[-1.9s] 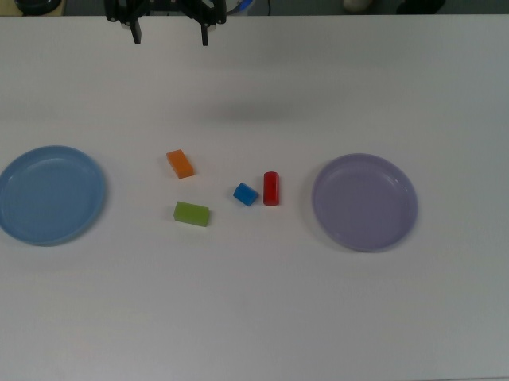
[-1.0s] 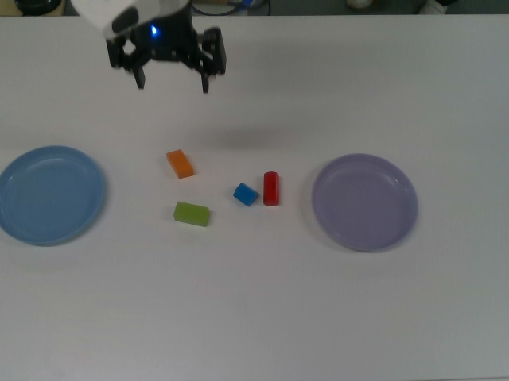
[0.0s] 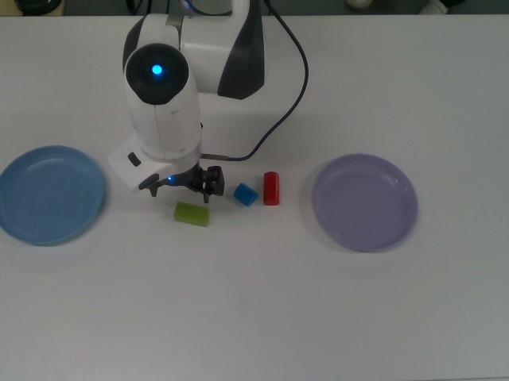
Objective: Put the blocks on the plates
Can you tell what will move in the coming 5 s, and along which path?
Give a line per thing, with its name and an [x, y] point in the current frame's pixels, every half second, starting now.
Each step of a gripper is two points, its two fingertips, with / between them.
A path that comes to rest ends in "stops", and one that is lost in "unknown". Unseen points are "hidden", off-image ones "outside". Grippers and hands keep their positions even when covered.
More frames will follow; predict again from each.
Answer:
green rectangular block: [192, 214] [192, 214] [192, 214] [183, 216] [80, 195] [40, 183] [56, 199] stops
gripper: [158, 193]/[205, 199] [159, 206]/[206, 213] [169, 211]/[214, 218] [171, 214]/[202, 220] [74, 193]/[106, 204] [27, 180]/[60, 189] [28, 181]/[75, 192] [72, 163]/[121, 158] [150, 172]/[193, 155] [165, 168]/[198, 153] [175, 164]/[189, 157]

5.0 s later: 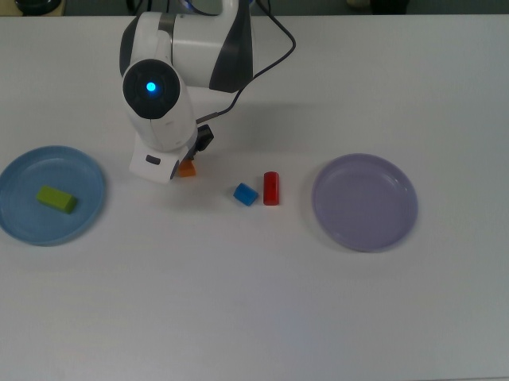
orange rectangular block: [185, 163] [135, 162] [90, 168] [77, 178] [82, 183] stops
gripper: [175, 164]/[189, 157] [129, 162]/[147, 157] [54, 162]/[73, 160] [58, 168]/[82, 165] [53, 171]/[101, 164] [143, 187]/[192, 182] [206, 174]/[253, 181] [232, 168]/[274, 173] [252, 179]/[288, 181] [263, 184]/[279, 185] [268, 179]/[284, 179]

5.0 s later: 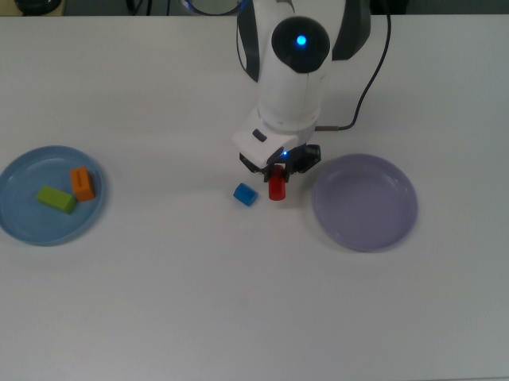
red cylindrical block: [277, 183] [358, 168] [351, 181] [347, 187] stops
blue cube: [246, 194] [246, 194] [246, 194] [246, 194] [246, 194] [246, 194] [246, 194] [250, 193] [274, 186] [367, 165] [379, 170]
gripper: [268, 179]/[284, 179] [346, 165]/[363, 162] [340, 174]/[360, 171] [322, 179]/[364, 169] [232, 191]/[271, 166] [215, 194]/[246, 165] [229, 207]/[255, 180] [243, 203]/[254, 191] [260, 197]/[273, 185] [362, 165]/[379, 160] [370, 174]/[389, 171]

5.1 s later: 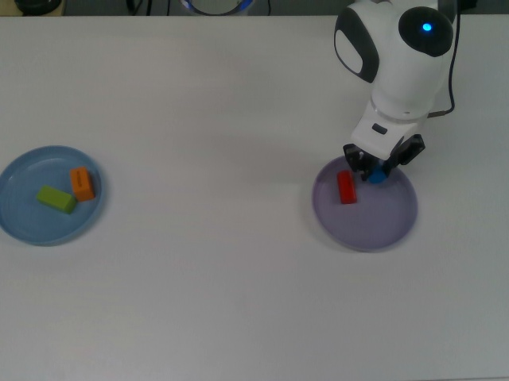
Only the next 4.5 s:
blue cube: [376, 172] [376, 186] stops
gripper: [366, 177]/[385, 174] [358, 179]/[394, 173] [270, 138]/[322, 140] [175, 70]/[234, 73] [160, 60]/[220, 63] [158, 60]/[218, 62] [151, 59]/[211, 62] stops

